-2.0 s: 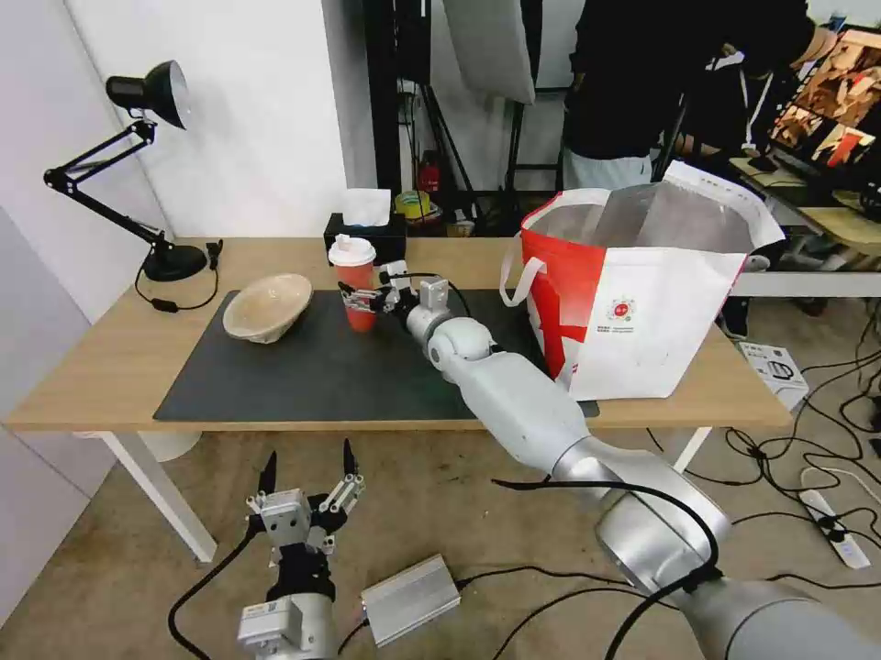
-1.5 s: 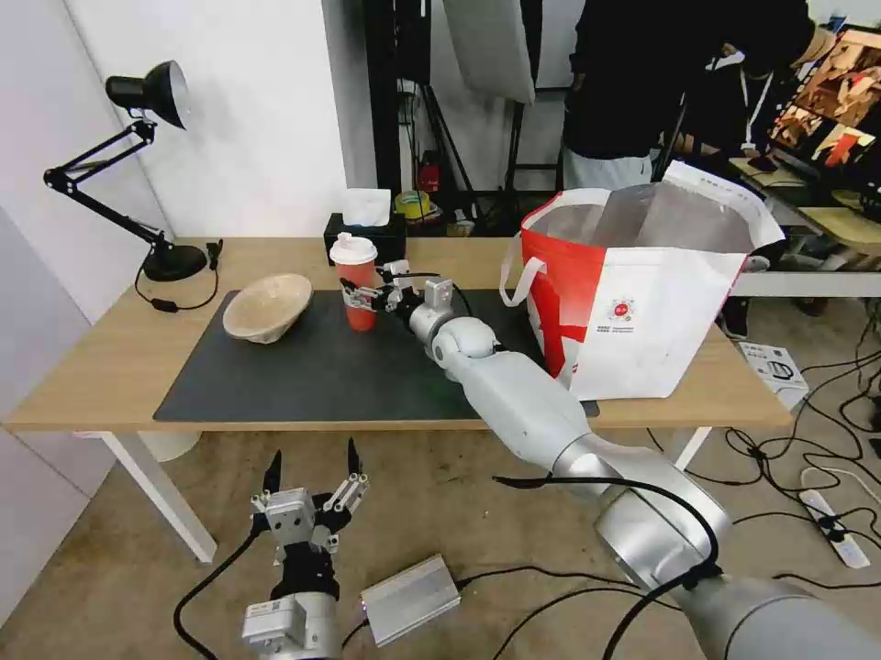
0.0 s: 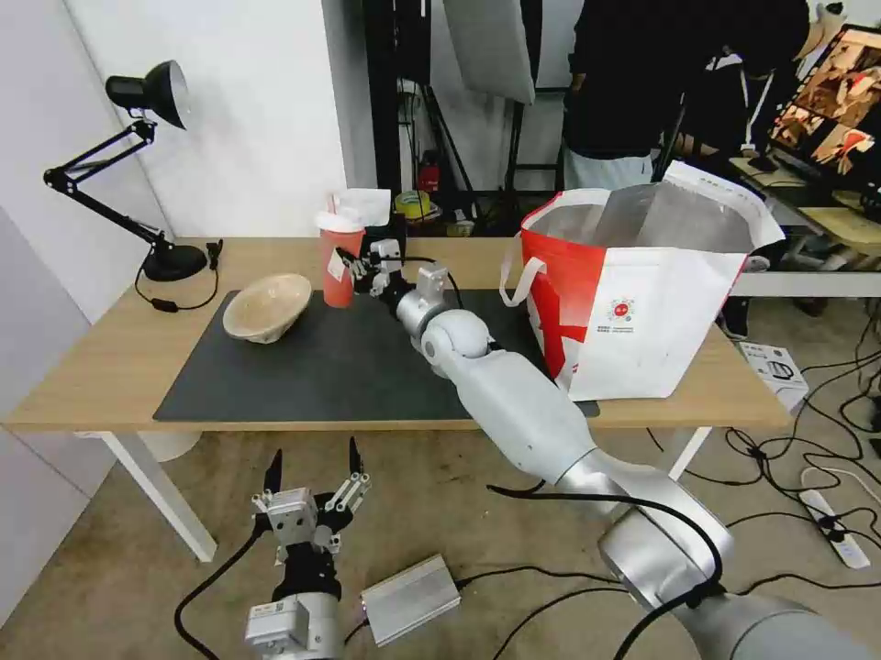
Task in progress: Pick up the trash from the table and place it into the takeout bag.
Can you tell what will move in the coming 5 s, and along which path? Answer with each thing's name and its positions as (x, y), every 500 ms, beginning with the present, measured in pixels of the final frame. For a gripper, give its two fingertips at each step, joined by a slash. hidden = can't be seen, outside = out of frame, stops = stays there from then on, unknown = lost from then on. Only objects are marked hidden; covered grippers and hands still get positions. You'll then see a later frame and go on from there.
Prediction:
red cup with white lid and straw: (339, 256) (347, 216) (352, 180) (381, 147) (430, 131) (493, 128) (556, 125) (607, 131) (648, 158) (660, 186) (666, 212)
robot's left gripper: (278, 456)/(353, 441) (268, 455)/(344, 438) (262, 456)/(338, 437) (257, 457)/(334, 437) (258, 458)/(335, 438) (263, 460)/(340, 440) (267, 459)/(343, 440) (262, 457)/(339, 437) (265, 455)/(342, 436) (276, 450)/(351, 434) (278, 449)/(354, 434)
robot's right gripper: (341, 246)/(340, 246) (349, 208)/(347, 208) (353, 170)/(351, 171) (375, 135)/(373, 136) (441, 116)/(440, 116) (501, 112)/(500, 113) (565, 118)/(564, 118) (617, 128)/(616, 128) (656, 150)/(655, 150) (671, 178)/(669, 178) (669, 206)/(668, 206)

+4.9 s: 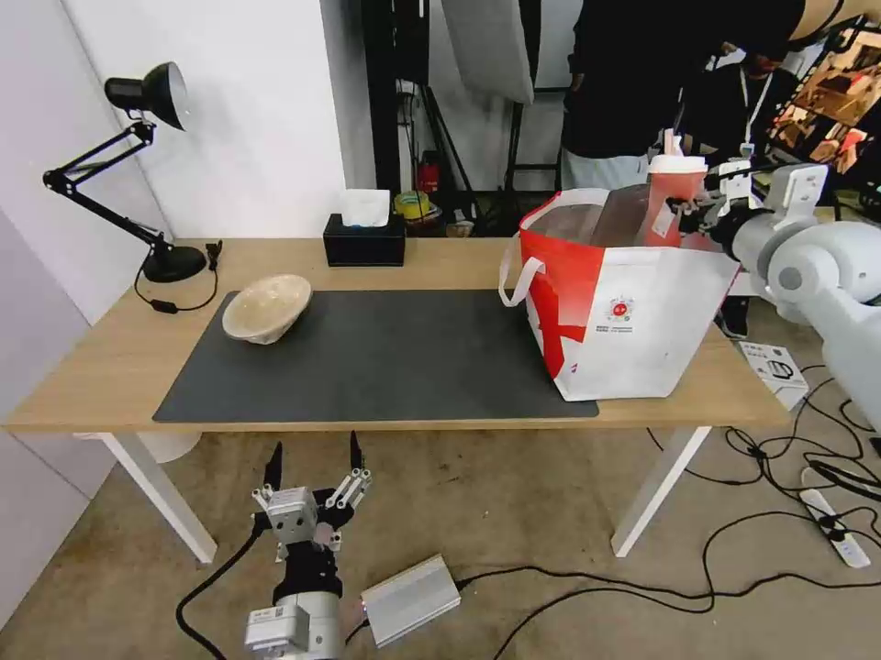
red cup with white lid and straw: (669, 209) (656, 226) (649, 239) hidden hidden hidden hidden hidden hidden hidden hidden
robot's right gripper: (671, 201)/(670, 201) (661, 219)/(660, 219) (654, 232)/(653, 232) (670, 230)/(646, 234) (695, 226)/(636, 237) (694, 217)/(633, 226) (701, 152)/(632, 153) (716, 180)/(641, 175) (714, 259)/(635, 257) (693, 333)/(615, 332) (669, 385)/(595, 384)

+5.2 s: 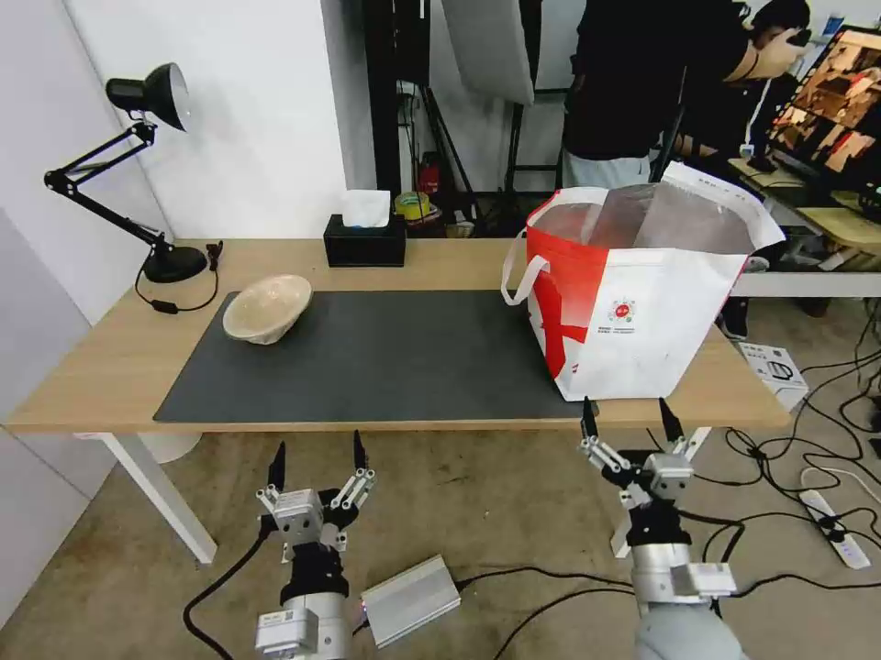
robot's left gripper: (281, 449)/(358, 435) (282, 448)/(358, 434) (283, 448)/(358, 434) (285, 448)/(360, 433) (260, 419)/(332, 397) (242, 408)/(297, 371) (240, 403)/(278, 355) (242, 376)/(272, 325) (233, 369)/(261, 318) (234, 368)/(262, 318) (248, 358)/(276, 310)
robot's right gripper: (662, 397)/(590, 396) (641, 430)/(570, 430) stops

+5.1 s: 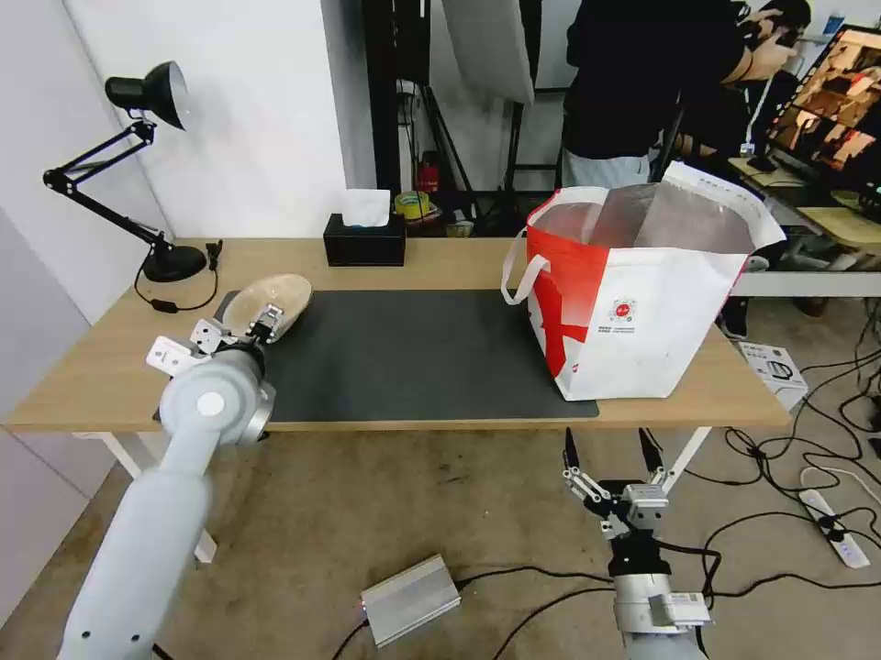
beige paper bowl: (267, 308) (267, 308) (267, 308) (267, 308) (267, 308) (267, 308) (267, 308) (269, 306) (272, 303) (279, 298) (298, 277)
robot's left gripper: (249, 356)/(276, 307) (245, 349)/(271, 300) (240, 345)/(264, 296) (235, 343)/(258, 295) (236, 349)/(258, 301) (238, 349)/(259, 302) (243, 348)/(264, 302) (252, 343)/(273, 297) (255, 332)/(269, 303) (260, 317)/(261, 314) (271, 302)/(271, 302)

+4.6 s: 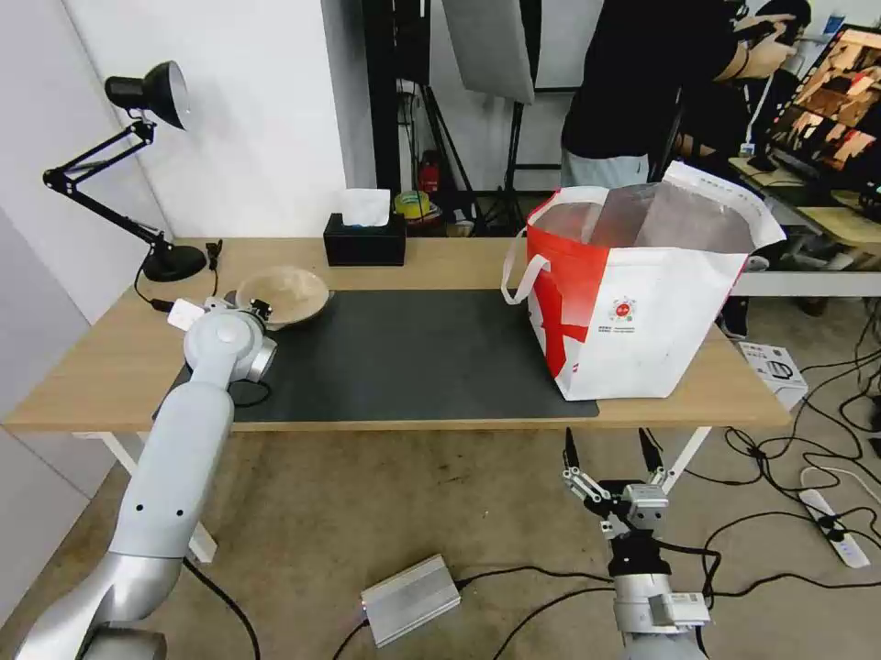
beige paper bowl: (282, 297) (301, 272) (347, 239) (408, 198) (470, 157) (520, 148) (562, 160) (603, 174) (612, 194) (617, 209) hidden
robot's left gripper: (262, 315)/(262, 315) (277, 294)/(277, 293) (321, 261)/(321, 260) (374, 206)/(375, 206) (434, 173)/(435, 173) (491, 166)/(492, 166) (534, 168)/(534, 167) (561, 193)/(562, 193) (574, 212)/(575, 212) (574, 219)/(574, 219) (558, 213)/(582, 208)

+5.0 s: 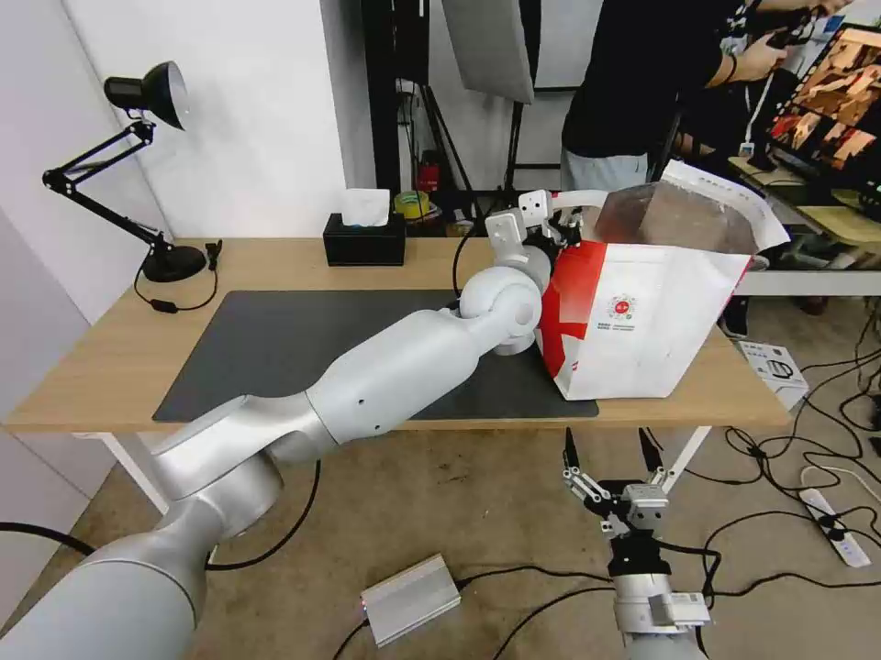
robot's left gripper: (558, 213)/(582, 208) (544, 209)/(600, 197) (510, 182)/(573, 167) (426, 204)/(485, 193) (372, 243)/(431, 240) (337, 292)/(399, 292) (307, 320)/(376, 322) (308, 382)/(378, 382) (298, 419)/(372, 415) (290, 438)/(363, 429) (294, 445)/(367, 436)

